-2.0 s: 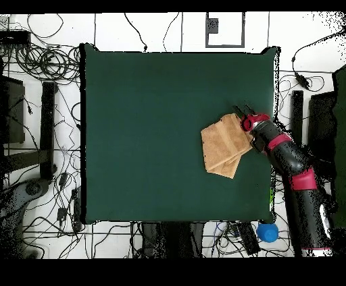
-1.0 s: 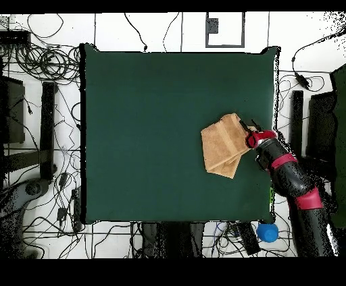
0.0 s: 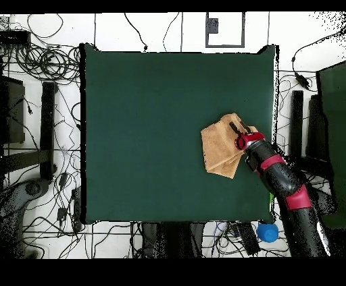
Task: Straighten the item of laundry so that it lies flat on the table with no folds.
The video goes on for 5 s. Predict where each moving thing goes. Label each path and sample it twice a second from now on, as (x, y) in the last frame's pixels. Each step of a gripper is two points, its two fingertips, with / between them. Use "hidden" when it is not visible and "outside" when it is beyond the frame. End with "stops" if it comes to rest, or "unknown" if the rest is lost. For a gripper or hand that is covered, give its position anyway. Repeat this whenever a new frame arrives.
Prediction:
tan towel: (228, 145) (228, 145) (227, 145) (226, 144) (226, 144) (225, 142) (223, 139) stops
gripper: (234, 123)/(242, 123) (226, 123)/(234, 122) (219, 122)/(225, 121) (218, 122)/(220, 121) (219, 122)/(219, 122) (218, 120)/(218, 120) (205, 111)/(205, 111) (209, 113)/(209, 113) (212, 118)/(212, 118) stops

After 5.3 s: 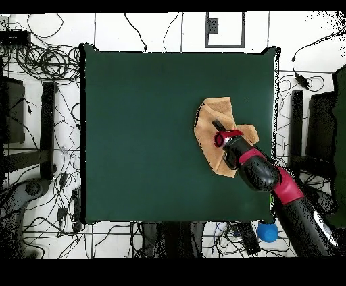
gripper: (217, 122)/(217, 122) (221, 125)/(221, 125) (227, 123)/(227, 123) (253, 120)/(253, 120) (260, 117)/(260, 117) (242, 106)/(242, 106) (227, 102)/(227, 102) (227, 111)/(227, 111) (214, 128)/(214, 128) (211, 133)/(211, 133) (207, 130)/(207, 130)

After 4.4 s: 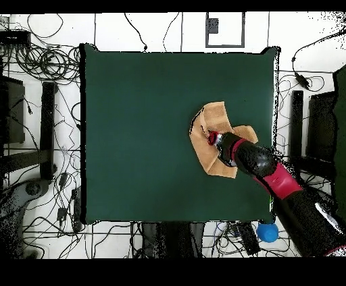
tan towel: (219, 140) (218, 140) (213, 140) (210, 141) stops
gripper: (211, 132)/(211, 132) (209, 132)/(209, 132) (193, 123)/(193, 123) (183, 133)/(183, 133) (183, 135)/(183, 135) (182, 132)/(182, 132) (175, 133)/(175, 133) (170, 132)/(170, 132) (188, 135)/(188, 135) (218, 131)/(218, 131) (244, 127)/(244, 127)

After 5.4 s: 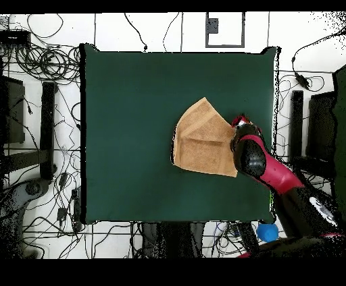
gripper: (248, 117)/(248, 117) (242, 108)/(242, 108) (243, 107)/(243, 107) (250, 101)/(250, 101) (253, 97)/(253, 97) (238, 98)/(238, 98) (227, 103)/(227, 103) (225, 104)/(225, 104) (223, 107)/(223, 107) (219, 107)/(219, 107) (212, 96)/(212, 96)

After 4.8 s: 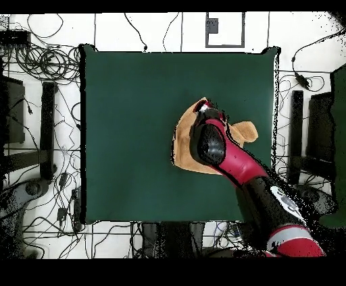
gripper: (215, 102)/(215, 102) (210, 89)/(210, 89) (202, 95)/(202, 95) (200, 103)/(200, 103) (207, 116)/(207, 116) (223, 119)/(223, 119) (236, 118)/(236, 118) (238, 117)/(238, 117) (244, 108)/(244, 108) (253, 104)/(253, 104) (249, 106)/(249, 106)

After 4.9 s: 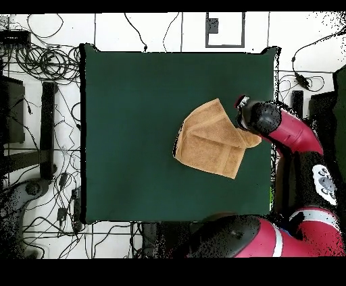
gripper: (251, 106)/(251, 106) (236, 105)/(236, 105) (228, 104)/(228, 104) (228, 103)/(228, 103) (227, 104)/(227, 104) (225, 106)/(225, 106) (221, 108)/(221, 108) (214, 103)/(214, 103) (213, 104)/(213, 104) (227, 116)/(227, 116) (229, 124)/(229, 124)

